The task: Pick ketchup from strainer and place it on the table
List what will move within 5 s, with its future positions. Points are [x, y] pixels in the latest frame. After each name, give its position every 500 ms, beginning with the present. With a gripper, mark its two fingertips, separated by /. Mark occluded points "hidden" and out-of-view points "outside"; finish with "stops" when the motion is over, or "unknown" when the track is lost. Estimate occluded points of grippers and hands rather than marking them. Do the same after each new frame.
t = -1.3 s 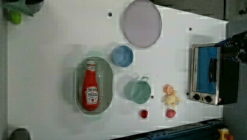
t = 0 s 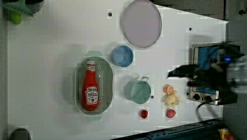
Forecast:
red ketchup bottle: [90, 87] [90, 87] [90, 87] [90, 87] [90, 86] [89, 86] [97, 82] [113, 78] [128, 73] [159, 61] [189, 50]
robot gripper: [168, 75]/[187, 84] [135, 86]/[151, 93] [103, 97]/[114, 102] [91, 101]/[102, 104] [86, 101]/[97, 102] [82, 98]/[93, 100] [89, 95]/[101, 96] [104, 90]/[117, 92] [119, 86]/[133, 87] [151, 70]/[164, 75] [182, 55]/[194, 63]

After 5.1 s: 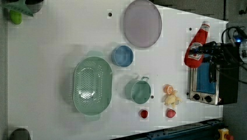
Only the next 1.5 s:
red ketchup bottle: [196, 47] [185, 58] [173, 66] [162, 71]
robot gripper: [190, 51]/[202, 60] [179, 62]/[190, 69] [169, 69]/[180, 76] [162, 72]/[173, 80]

